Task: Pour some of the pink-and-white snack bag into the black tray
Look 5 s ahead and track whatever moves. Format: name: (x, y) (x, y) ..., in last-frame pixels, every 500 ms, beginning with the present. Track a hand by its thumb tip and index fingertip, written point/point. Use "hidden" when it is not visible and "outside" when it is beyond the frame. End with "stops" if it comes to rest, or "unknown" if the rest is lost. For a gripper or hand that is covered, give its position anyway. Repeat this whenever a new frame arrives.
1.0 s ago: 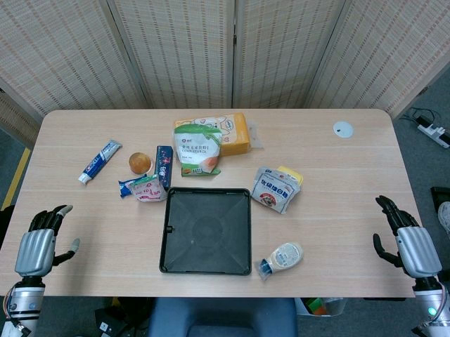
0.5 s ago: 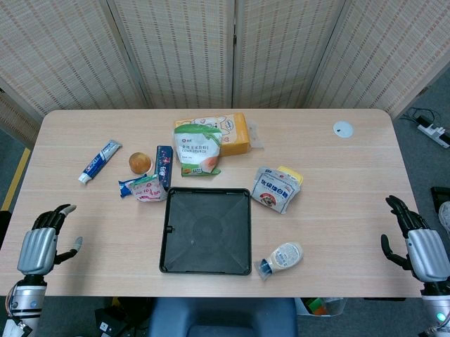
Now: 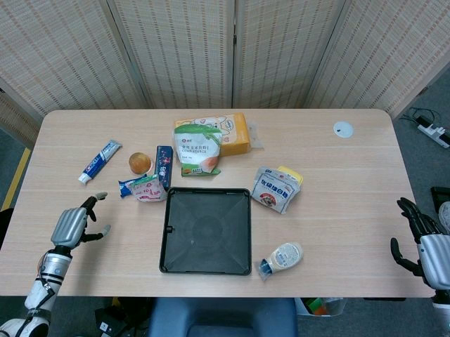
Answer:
pink-and-white snack bag: (148, 189) (148, 189) (148, 189) (148, 189) (149, 194) (149, 200) (151, 197) (147, 195) (146, 199) (166, 209) (169, 214)
left robot hand: (109, 226)/(107, 194) (119, 220)/(111, 183) (134, 206)/(124, 176) (144, 204)/(136, 180) (148, 208)/(146, 184) (149, 210)/(150, 185) (145, 207)/(146, 187) (140, 204)/(143, 183) (139, 205)/(143, 180) (157, 210)/(162, 185) (162, 213)/(169, 190)

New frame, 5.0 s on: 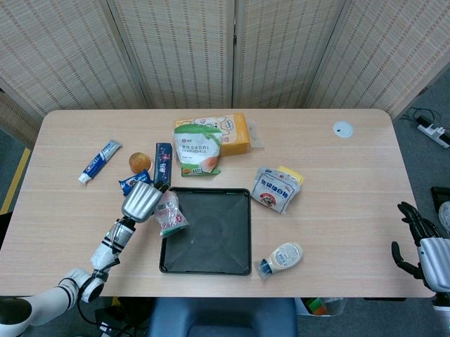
pink-and-white snack bag: (169, 214) (169, 217) (171, 217) (179, 218) (180, 214) (165, 199) (136, 188) (138, 192) (142, 191) (138, 188) (135, 183)
left robot hand: (162, 213)/(169, 190) (163, 216)/(172, 192) (165, 217)/(173, 191) (167, 216)/(174, 192) (170, 221)/(174, 197) (157, 211)/(159, 190) (132, 201)/(127, 184) (135, 205)/(130, 190) (139, 203)/(135, 186) (135, 199)/(131, 177) (128, 190)/(121, 163)

